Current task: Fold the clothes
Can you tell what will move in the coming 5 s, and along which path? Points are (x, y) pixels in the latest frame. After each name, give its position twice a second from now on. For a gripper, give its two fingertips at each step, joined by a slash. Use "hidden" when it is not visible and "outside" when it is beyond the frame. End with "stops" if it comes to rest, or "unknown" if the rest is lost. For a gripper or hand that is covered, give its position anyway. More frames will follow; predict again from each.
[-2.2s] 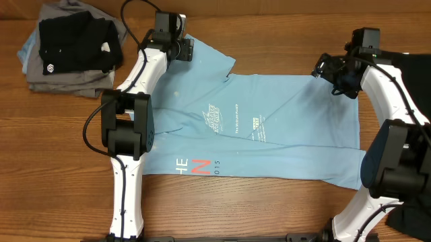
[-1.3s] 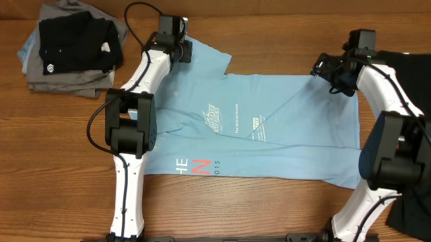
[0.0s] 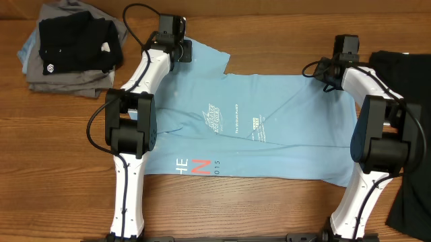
light blue t-shirt: (242, 125) (242, 125) (242, 125) (244, 135) (245, 142) (244, 146) (243, 148) (242, 149) stops
robot's left gripper: (181, 50)/(181, 50) (179, 55)/(180, 55) (167, 46)/(167, 46) (153, 80)/(153, 80) (144, 101)/(145, 101) (140, 115)/(140, 115) (141, 138)/(142, 138) (137, 153)/(138, 153) (122, 154)/(153, 149) (164, 132)/(167, 132) (171, 148)/(171, 148)
robot's right gripper: (323, 73)/(330, 76) (332, 80)/(332, 80) (340, 82)/(340, 82) (346, 102)/(346, 102) (348, 115)/(348, 115) (347, 125)/(347, 125) (343, 142)/(343, 142) (345, 155)/(345, 155) (331, 148)/(357, 172) (335, 141)/(340, 146) (321, 153)/(324, 156)

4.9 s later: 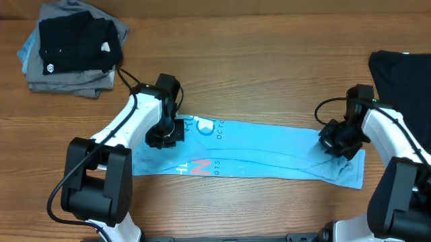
light blue t-shirt: (241, 149) (231, 149) (220, 149) (209, 149) (194, 154) (189, 155) (189, 155) (189, 155) (193, 158) stops
robot's left gripper: (171, 146)/(171, 146) (160, 153)/(160, 153) (143, 153)/(144, 153) (113, 160)/(114, 160) (86, 154)/(86, 154) (84, 135)/(84, 134) (144, 143)/(144, 143) (162, 154)/(162, 154) (155, 161)/(161, 160) (128, 168)/(154, 156) (126, 168)/(155, 155)
robot's right gripper: (322, 150)/(325, 153) (320, 158)/(322, 161) (312, 153)/(318, 158) (300, 149)/(310, 157) (312, 126)/(335, 140) (314, 139)/(327, 146) (286, 157)/(288, 158) (278, 174)/(279, 175) (294, 185)/(294, 185) (308, 146)/(336, 167) (298, 153)/(321, 174)

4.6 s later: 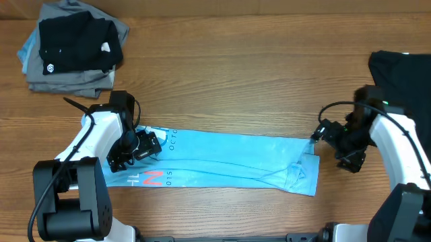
light blue t-shirt: (193, 158) (193, 158) (193, 158) (193, 158) (204, 157) (207, 156) (196, 156) (186, 156) (179, 157) stops
robot's left gripper: (126, 168)/(155, 155) (126, 168)/(155, 155) (126, 168)/(155, 154) (126, 168)/(155, 154) (129, 169)/(157, 155) (140, 157)/(168, 145) (137, 143)/(167, 134) (137, 144)/(167, 135) (135, 148)/(165, 138) (135, 150)/(165, 140) (175, 149)/(186, 148)
robot's right gripper: (310, 144)/(337, 165) (295, 156)/(317, 177) (289, 164)/(302, 177) (297, 169)/(298, 169) (313, 165)/(314, 166) (320, 153)/(320, 153) (271, 148)/(272, 148) (231, 154)/(232, 154) (208, 161)/(209, 161) (201, 162)/(221, 167) (258, 137)/(259, 137)

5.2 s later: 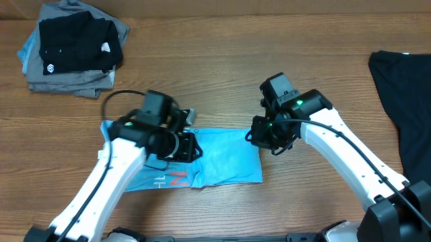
light blue t-shirt: (178, 157) (178, 157) (177, 155) (173, 154) (170, 152) (170, 152) (170, 152) (189, 152) (217, 151) (230, 151) (230, 151)
robot's left gripper: (196, 153)/(201, 153) (204, 171)/(208, 170) (197, 170)/(201, 168) (186, 163)/(200, 160) (177, 144)/(205, 141) (166, 144)/(195, 136) (161, 146)/(191, 138) (158, 148)/(189, 141) (146, 149)/(177, 140) (138, 152)/(166, 142) (140, 161)/(167, 151)
robot's right gripper: (256, 144)/(256, 144) (255, 171)/(255, 171) (264, 174)/(264, 174) (281, 175)/(281, 175) (251, 140)/(253, 140) (241, 157)/(242, 157) (245, 158)/(245, 158) (273, 154)/(273, 154) (317, 149)/(317, 149) (298, 130)/(326, 148) (296, 128)/(324, 145)

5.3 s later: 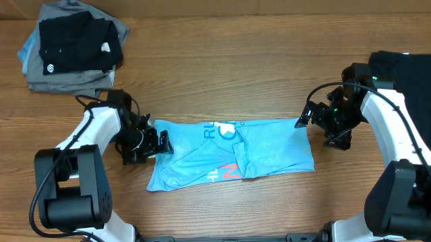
light blue t-shirt: (230, 151) (231, 151) (230, 151) (228, 151) (224, 149) (221, 148) stops
robot's left gripper: (146, 161)/(172, 152) (156, 159)/(178, 153) (174, 154)/(174, 153) (133, 147)/(134, 147) (158, 117)/(158, 117) (214, 130)/(216, 130) (232, 130)/(239, 131) (161, 122)/(187, 119) (183, 143)/(207, 140) (198, 150)/(219, 146) (212, 149)/(216, 148)
robot's right gripper: (296, 127)/(324, 144) (296, 128)/(324, 144) (296, 128)/(324, 144) (296, 126)/(323, 142) (278, 124)/(305, 137) (270, 120)/(296, 133) (283, 119)/(308, 134) (272, 116)/(296, 130) (256, 115)/(280, 128) (256, 115)/(280, 128) (259, 117)/(284, 129)

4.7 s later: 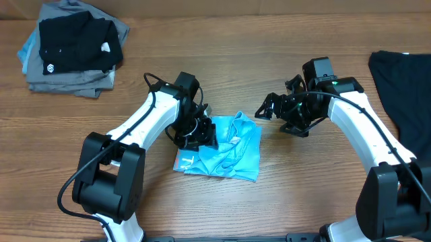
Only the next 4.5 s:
light blue t-shirt: (220, 147) (220, 147) (220, 147) (220, 147) (220, 147) (220, 147) (220, 147) (224, 144) (231, 141) (231, 141)
robot's left gripper: (202, 149)/(217, 147) (224, 154)/(226, 154) (251, 167)/(264, 171) (228, 137)/(258, 144) (140, 116)/(174, 105) (141, 138)/(173, 128) stops
robot's right gripper: (257, 117)/(281, 129) (259, 115)/(284, 127) (280, 106)/(304, 123) (283, 98)/(306, 114) (238, 107)/(266, 114) (224, 119)/(252, 129) (223, 116)/(246, 127) (255, 118)/(255, 118) (279, 131)/(294, 138) (260, 129)/(283, 134)

